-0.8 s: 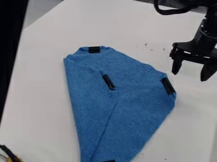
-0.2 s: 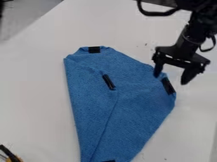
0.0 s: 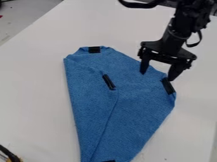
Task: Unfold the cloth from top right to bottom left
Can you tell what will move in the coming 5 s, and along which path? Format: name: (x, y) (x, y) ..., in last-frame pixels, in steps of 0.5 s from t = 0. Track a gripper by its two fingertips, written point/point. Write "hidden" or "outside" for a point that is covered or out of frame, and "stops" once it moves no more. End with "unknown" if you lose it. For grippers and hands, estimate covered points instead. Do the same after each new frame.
blue cloth with black tape: (115, 101) (115, 101) (115, 101) (115, 101) (116, 101) (116, 101) (116, 101) (113, 101) (103, 104) (97, 106) (91, 107)
black robot gripper: (142, 74)/(170, 80) (121, 80)/(148, 84) (105, 80)/(132, 84) (98, 84)/(124, 86) (104, 88)/(115, 89) (104, 87)/(108, 87) (91, 88)/(95, 88) (62, 100)/(66, 99) (35, 103)/(39, 103) (20, 98)/(28, 97) (6, 93)/(17, 92)

